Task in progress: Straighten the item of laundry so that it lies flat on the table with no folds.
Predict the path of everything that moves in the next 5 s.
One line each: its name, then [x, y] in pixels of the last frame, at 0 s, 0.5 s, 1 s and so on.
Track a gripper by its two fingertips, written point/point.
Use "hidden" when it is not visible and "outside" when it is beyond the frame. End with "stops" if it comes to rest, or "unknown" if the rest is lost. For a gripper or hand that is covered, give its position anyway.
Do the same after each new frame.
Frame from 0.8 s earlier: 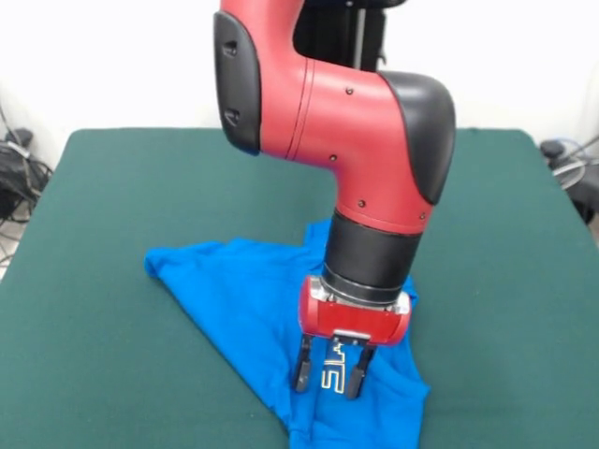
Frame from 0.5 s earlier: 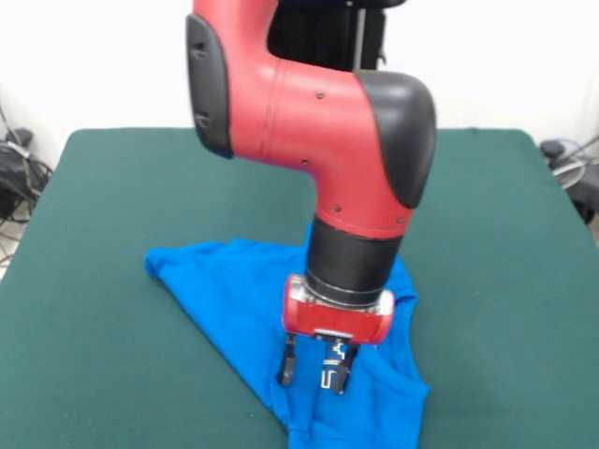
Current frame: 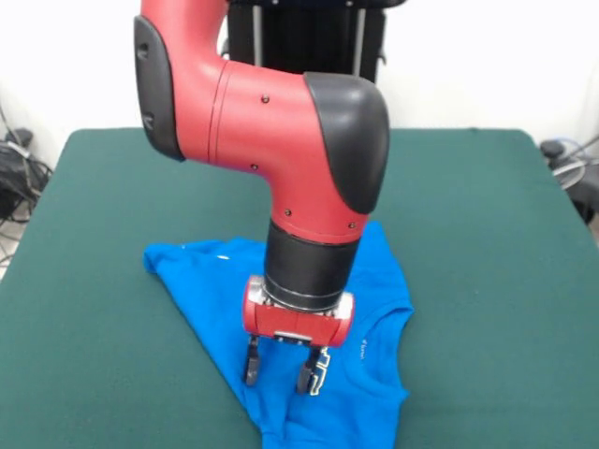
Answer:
blue printed T-shirt: [297, 331] [293, 336] [289, 348] [285, 356] [283, 361] [282, 365] [278, 367] [276, 371] stops
gripper: [301, 390]/[261, 384] [296, 396]/[256, 391] [285, 419]/[244, 413] [281, 435]/[239, 430] [260, 443]/[260, 443] [258, 447]/[258, 447] outside outside outside outside outside/[196, 447]

